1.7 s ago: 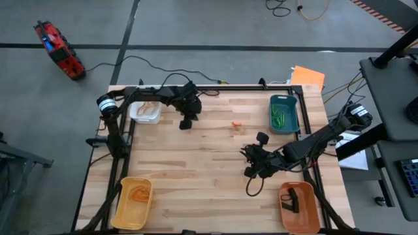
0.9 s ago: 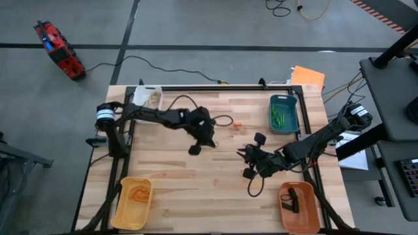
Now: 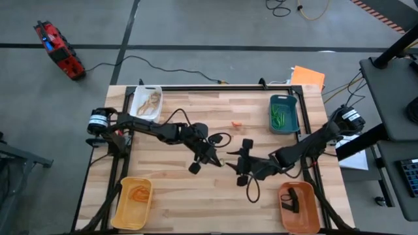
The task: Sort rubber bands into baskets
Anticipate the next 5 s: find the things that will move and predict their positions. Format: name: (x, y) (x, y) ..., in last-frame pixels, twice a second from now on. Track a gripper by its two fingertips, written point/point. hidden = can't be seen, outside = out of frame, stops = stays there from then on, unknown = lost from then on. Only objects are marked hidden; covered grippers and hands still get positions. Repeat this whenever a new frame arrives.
green rubber band: (222, 162) (223, 162) (223, 163) hidden hidden (279, 117) (279, 117) hidden hidden hidden (279, 116)
robot's left gripper: (221, 166)/(221, 166) (222, 166)/(222, 166) (222, 166)/(222, 166) (219, 149)/(217, 153) (218, 138)/(217, 141) (217, 137)/(217, 141) (209, 139)/(209, 142) (199, 144)/(198, 147) stops
robot's right gripper: (226, 162)/(227, 154) (223, 162)/(223, 156) (223, 159)/(223, 159) (234, 140)/(234, 140) (272, 110)/(272, 110) (290, 108)/(291, 107) (280, 109)/(288, 107) (236, 122)/(240, 117) (232, 125)/(236, 121) (233, 124)/(234, 124) (225, 126)/(225, 126)

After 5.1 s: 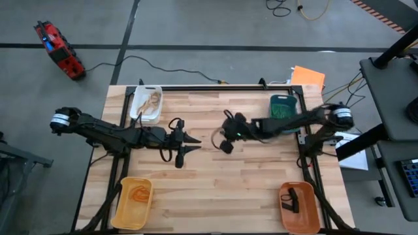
orange rubber band: hidden (217, 164) (216, 166) (216, 167) (216, 167) (214, 170) (193, 181) (166, 190) hidden hidden (138, 193)
robot's left gripper: (201, 143)/(201, 147) (201, 162)/(201, 166) (210, 164)/(209, 171) (218, 162)/(216, 175) (221, 164)/(220, 172) (217, 172)/(217, 172) (201, 187)/(201, 187) (138, 196)/(138, 196) (131, 191)/(131, 193) (146, 190)/(148, 196) (197, 183)/(197, 188)
robot's right gripper: (221, 131)/(221, 131) (216, 162)/(216, 162) (215, 167)/(215, 167) (215, 167)/(215, 167) (216, 169)/(216, 169) (217, 169)/(216, 168) (219, 173)/(218, 167) (219, 172)/(217, 165) (218, 171)/(217, 164) (218, 171)/(217, 164) (217, 170)/(215, 161)

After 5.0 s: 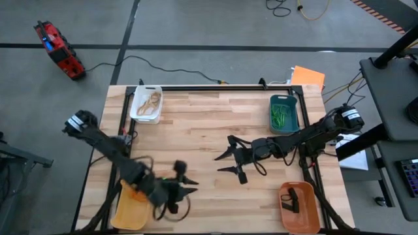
robot's left gripper: (197, 183)/(197, 188) (189, 158)/(189, 162) (171, 144)/(171, 148) (167, 136)/(167, 139) (157, 127)/(158, 131) (161, 133)/(161, 136) (164, 136)/(164, 139) stops
robot's right gripper: (217, 170)/(215, 161) (225, 163)/(222, 154) (246, 156)/(244, 148) (260, 149)/(259, 141) (265, 147)/(263, 139) (269, 147)/(267, 138) (270, 147)/(268, 139) (266, 148)/(264, 142) stops

